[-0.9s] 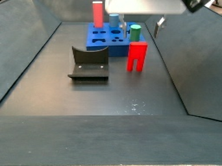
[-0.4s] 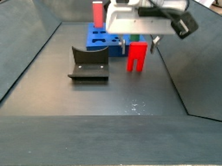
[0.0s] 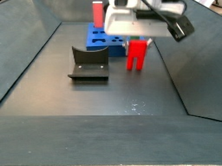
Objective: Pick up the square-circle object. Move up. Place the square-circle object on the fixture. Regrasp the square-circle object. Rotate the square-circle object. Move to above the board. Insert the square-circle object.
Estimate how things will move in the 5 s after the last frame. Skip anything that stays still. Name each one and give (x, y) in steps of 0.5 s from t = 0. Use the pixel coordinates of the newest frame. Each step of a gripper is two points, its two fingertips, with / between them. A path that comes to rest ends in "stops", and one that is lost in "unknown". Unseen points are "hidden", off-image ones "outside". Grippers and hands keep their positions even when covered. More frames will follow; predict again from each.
red two-legged square-circle object: (136, 54) (133, 33) (131, 11) (129, 1) hidden hidden hidden hidden hidden hidden (125, 1)
gripper: (130, 53)/(141, 53) (127, 34)/(139, 34) (124, 10)/(137, 10) outside outside outside outside outside outside outside outside

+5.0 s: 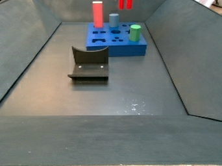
red two-legged square-circle object: (125, 1) (127, 5) (130, 9) (130, 12) (128, 13) (128, 13) (128, 14) (130, 15) (131, 17) (131, 20) (131, 22)
blue board with shaped holes: (116, 39) (116, 39) (116, 39) (116, 39) (116, 39) (116, 39) (116, 39) (117, 40) (119, 40) (120, 40) (121, 40)
green hexagonal peg: (135, 33) (135, 33) (135, 33) (135, 33) (135, 33) (135, 33) (135, 33) (136, 34) (137, 34) (139, 34) (140, 33)
gripper: outside (123, 2)/(131, 2) (125, 8)/(133, 8) (124, 13)/(132, 12) (123, 13)/(131, 12) (123, 13)/(131, 12) (123, 13)/(131, 13) (124, 15)/(132, 14) (128, 17)/(135, 17) (127, 19)/(134, 18) (127, 24)/(134, 23)

